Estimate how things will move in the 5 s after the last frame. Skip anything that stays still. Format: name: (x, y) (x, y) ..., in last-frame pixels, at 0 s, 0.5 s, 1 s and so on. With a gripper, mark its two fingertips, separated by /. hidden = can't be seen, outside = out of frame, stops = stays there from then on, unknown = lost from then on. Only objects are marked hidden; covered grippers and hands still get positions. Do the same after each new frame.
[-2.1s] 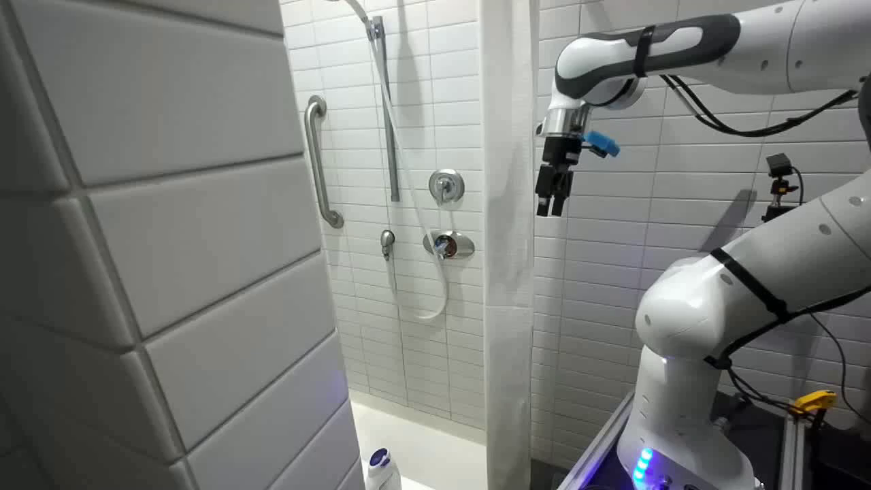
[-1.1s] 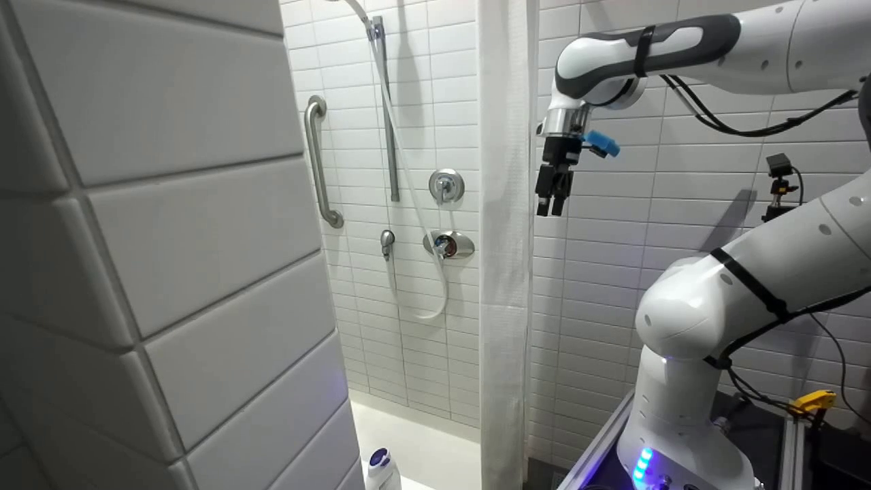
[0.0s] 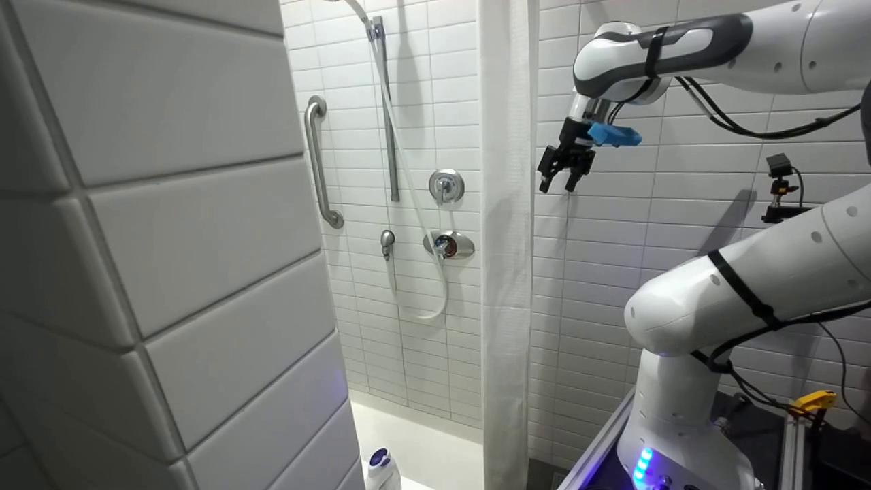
white shower curtain: (506, 234) (506, 234) (504, 235) (501, 237) (498, 238) (489, 242) (478, 245) (465, 245) stops
gripper: (566, 191)/(542, 192) (566, 190)/(543, 191) (556, 174)/(533, 176) (537, 161)/(515, 163) (519, 150)/(498, 153) (486, 173)/(478, 173) (464, 185)/(464, 185) (451, 201)/(451, 202) (460, 223)/(460, 223) (480, 230)/(481, 230) (513, 173)/(514, 175)

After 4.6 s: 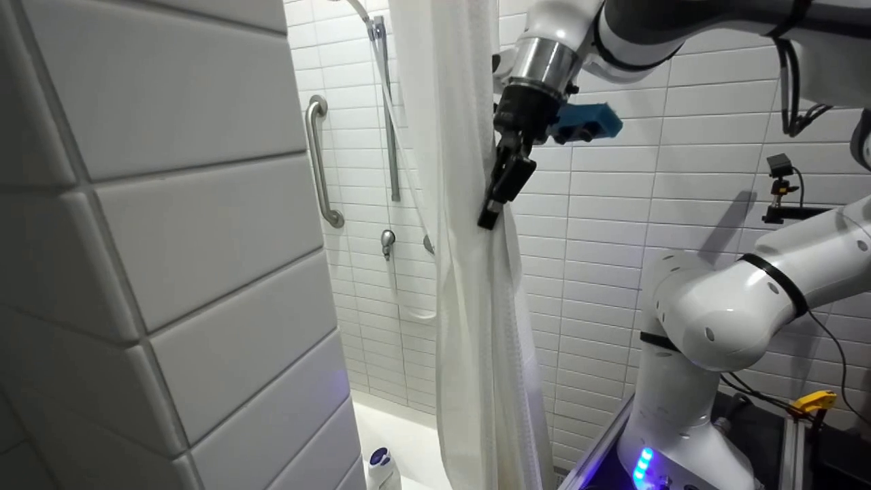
white shower curtain: (471, 242) (461, 238) (452, 233) (448, 231) (449, 231) (447, 231) (433, 232) (409, 235) (392, 237) (409, 237) (422, 234)
gripper: (479, 225)/(482, 226) (522, 160)/(521, 162) (531, 120)/(521, 122) (499, 142)/(492, 141) (472, 145)/(470, 141) (450, 145)/(450, 142) (425, 156)/(425, 156) (404, 162)/(405, 162) (397, 183)/(401, 185) (436, 169)/(448, 168) (488, 142)/(502, 133)

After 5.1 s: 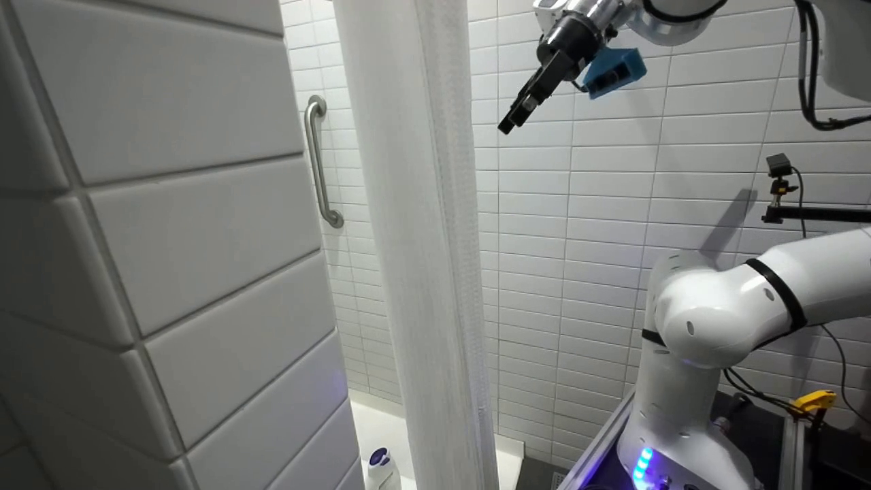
gripper: (500, 133)/(511, 126) (523, 135)/(520, 136) (500, 173)/(493, 179) (500, 171)/(492, 178) (492, 173)/(484, 181) (475, 175)/(463, 186) (463, 176)/(450, 191) (458, 179)/(445, 198) (456, 171)/(444, 193) (450, 167)/(441, 192) (451, 165)/(448, 192)

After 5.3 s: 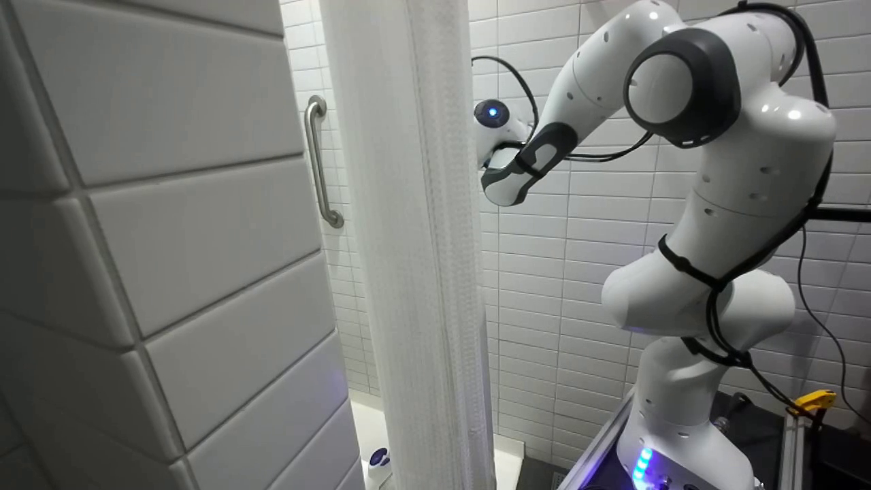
gripper: (453, 170)/(455, 197) (453, 172)/(456, 200) (457, 170)/(460, 197) (476, 167)/(480, 194) (469, 177)/(480, 202) (456, 182)/(471, 205) (451, 189)/(472, 206) (442, 183)/(466, 194) (437, 177)/(463, 182) stops

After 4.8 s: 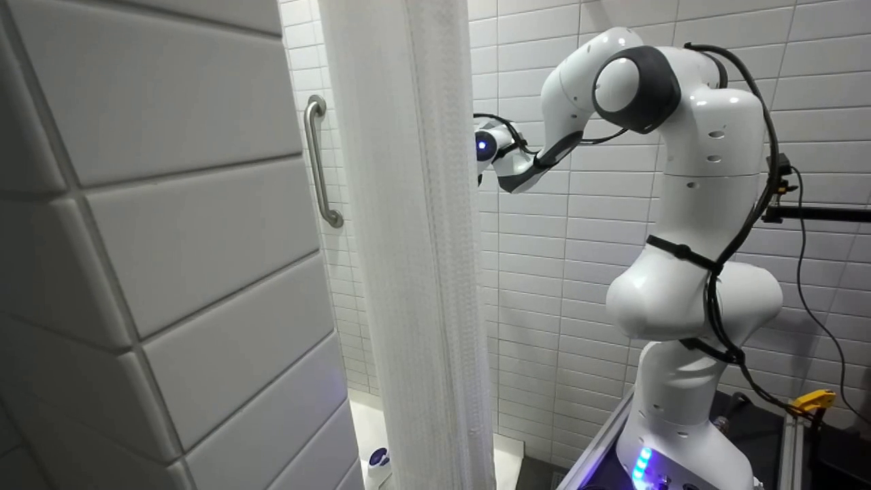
gripper: (438, 179)/(463, 185) (437, 182)/(463, 187) (439, 187)/(465, 191) (439, 196)/(464, 199) (435, 196)/(460, 197) (432, 201)/(457, 201) (429, 198)/(453, 198) (426, 198)/(450, 197) (422, 201)/(446, 201) (419, 199)/(442, 200) (420, 193)/(443, 195)

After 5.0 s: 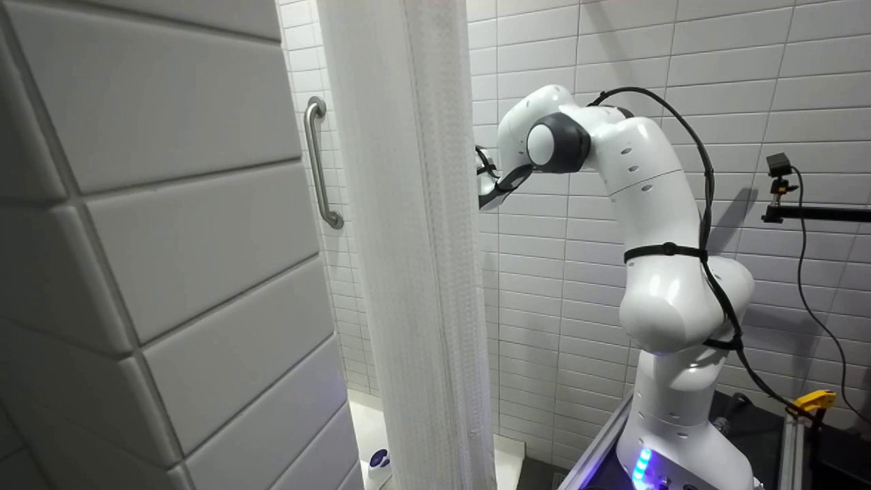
gripper: (420, 193)/(443, 195) (422, 196)/(446, 199) (420, 202)/(443, 204) (425, 203)/(439, 204) (433, 203)/(439, 203) (433, 203)/(440, 203) stops

